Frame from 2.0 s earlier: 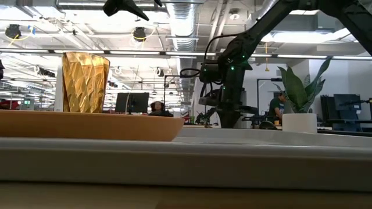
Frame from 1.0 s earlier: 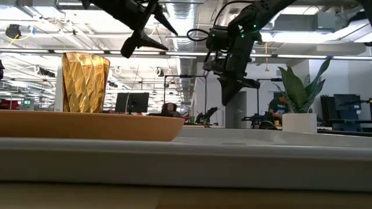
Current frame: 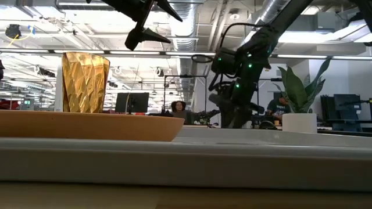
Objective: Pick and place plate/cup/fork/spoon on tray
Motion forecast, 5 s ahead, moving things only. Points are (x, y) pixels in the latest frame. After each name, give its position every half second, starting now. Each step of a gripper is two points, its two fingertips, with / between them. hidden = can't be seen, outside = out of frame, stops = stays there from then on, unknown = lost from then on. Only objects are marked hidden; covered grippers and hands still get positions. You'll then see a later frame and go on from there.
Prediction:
spoon with blue handle: hidden hidden (229, 109) (222, 64) (216, 52) (216, 51) (219, 48) (223, 46) (213, 56) (231, 88) (231, 109)
robot's left gripper: (171, 41)/(182, 22) (169, 44)/(181, 25) (168, 46)/(179, 27) (171, 47)/(182, 29) (190, 59)/(200, 41) (191, 59)/(201, 41) (196, 53)/(200, 45) (197, 53)/(197, 52) (199, 52)/(199, 52) (231, 68)/(231, 68) (226, 105)/(226, 105)
robot's right gripper: (220, 127)/(232, 129) (229, 137)/(230, 137) (227, 116)/(228, 116) (214, 57)/(214, 58) (206, 46)/(207, 46) (205, 52)/(205, 52) (207, 52)/(207, 53) (205, 48)/(207, 52) (231, 18)/(239, 39) outside/(269, 5) outside/(272, 3)

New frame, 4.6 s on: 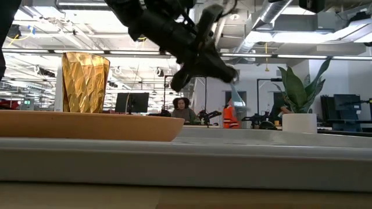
spoon with blue handle: (237, 95) (230, 112) (223, 128) (223, 132) (210, 132) (208, 135) (210, 135) stops
robot's left gripper: (231, 76)/(231, 76) (225, 109)/(225, 109) (222, 122)/(222, 122) (220, 126)/(220, 126) (211, 134)/(217, 130) (205, 139)/(220, 127) (211, 130)/(228, 115) (199, 112)/(215, 104) (180, 109)/(194, 106) (177, 134)/(192, 133) (179, 140)/(181, 140)
robot's right gripper: outside/(270, 3) outside/(271, 2) outside/(271, 2) outside/(271, 2) outside/(271, 2) outside/(271, 2) outside/(272, 2) outside/(271, 3) outside/(273, 15) stops

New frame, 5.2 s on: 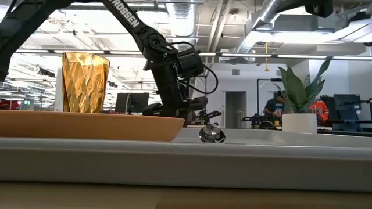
fork with peach handle: hidden (190, 114) (209, 74) (238, 69) (268, 64) (284, 74) (282, 102) (276, 111) (262, 110) (262, 118) (269, 137)
robot's left gripper: (181, 137)/(184, 137) (191, 116)/(194, 115) (208, 79)/(211, 77) (230, 25)/(234, 21) (267, 38)/(272, 33) (278, 76)/(284, 72) (284, 116)/(291, 113) (278, 109)/(286, 105) (262, 113)/(270, 111) (257, 120)/(265, 117) (264, 142)/(272, 140)
robot's right gripper: outside/(276, 15) outside/(282, 11) (363, 7)/(365, 29) outside outside outside outside outside outside outside outside

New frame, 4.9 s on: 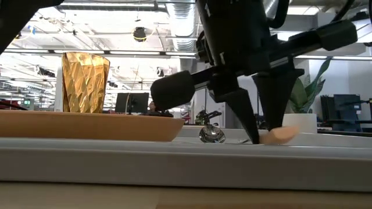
fork with peach handle: (271, 137) (264, 138) (257, 139) (251, 139) stops
robot's left gripper: (264, 141)/(271, 139) (260, 146)/(275, 141) (263, 127)/(279, 122) outside outside outside (68, 32)/(68, 32) (69, 43)/(69, 43) (70, 44)/(70, 44) (64, 49)/(64, 49) (48, 51)/(48, 50)
robot's right gripper: outside outside outside outside outside outside outside/(314, 10) (313, 35)/(315, 49) (312, 57)/(315, 69) (313, 81)/(321, 93) (314, 84)/(323, 97)

